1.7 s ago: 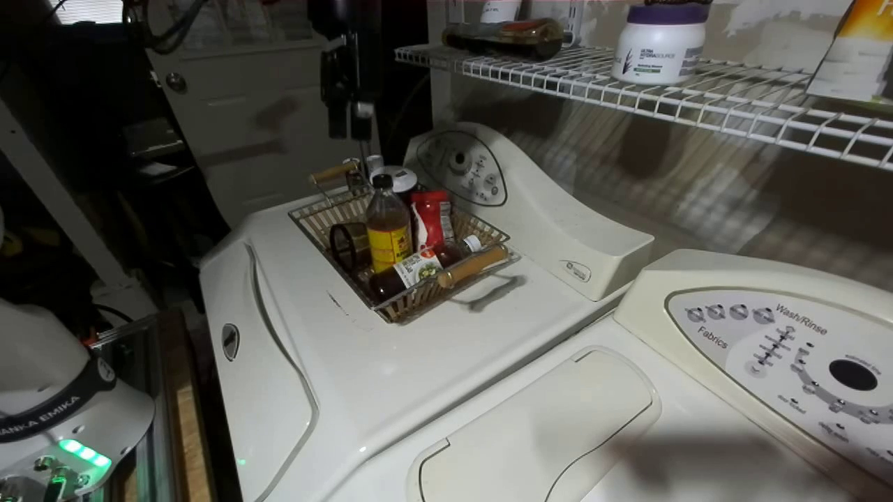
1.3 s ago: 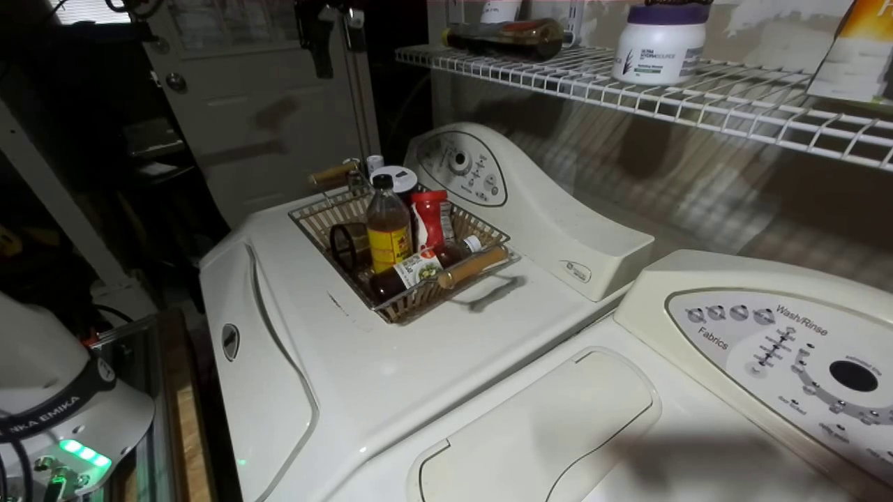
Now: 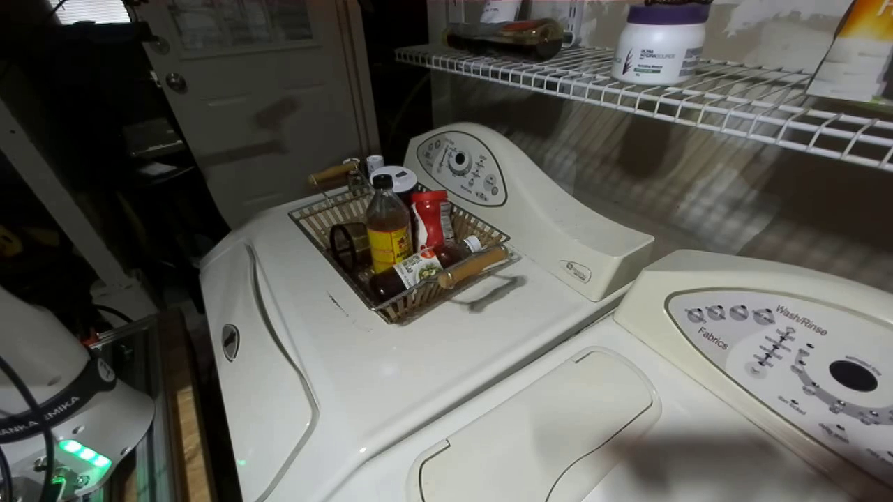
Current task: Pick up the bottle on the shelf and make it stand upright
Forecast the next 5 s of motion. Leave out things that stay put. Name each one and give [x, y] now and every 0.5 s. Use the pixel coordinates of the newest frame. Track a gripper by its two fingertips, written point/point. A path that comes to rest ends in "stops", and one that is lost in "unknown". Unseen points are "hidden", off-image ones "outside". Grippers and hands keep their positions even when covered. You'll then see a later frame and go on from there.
black robot gripper: outside outside outside outside outside outside [439, 31]/[475, 7] [443, 37]/[484, 21] [455, 34]/[477, 25] [458, 24]/[479, 15] outside

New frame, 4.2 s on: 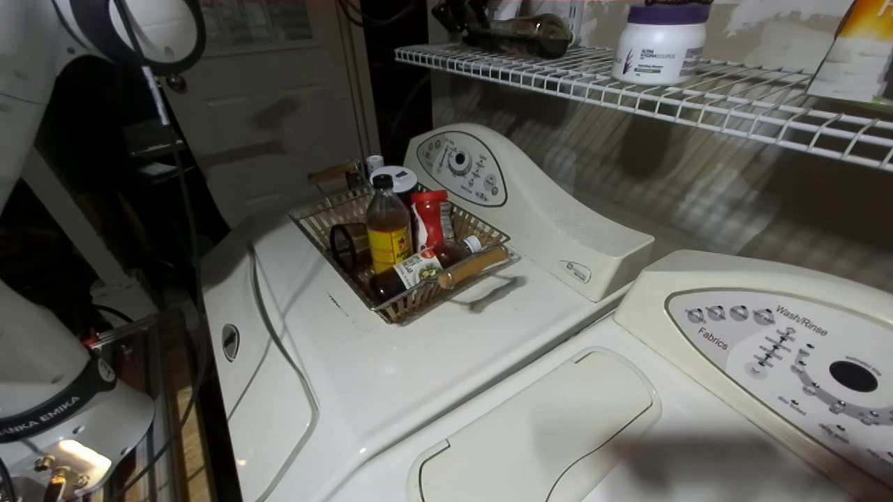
dark syrup bottle with orange label: [519, 35] [514, 31] [507, 29] [503, 26] [506, 21] stops

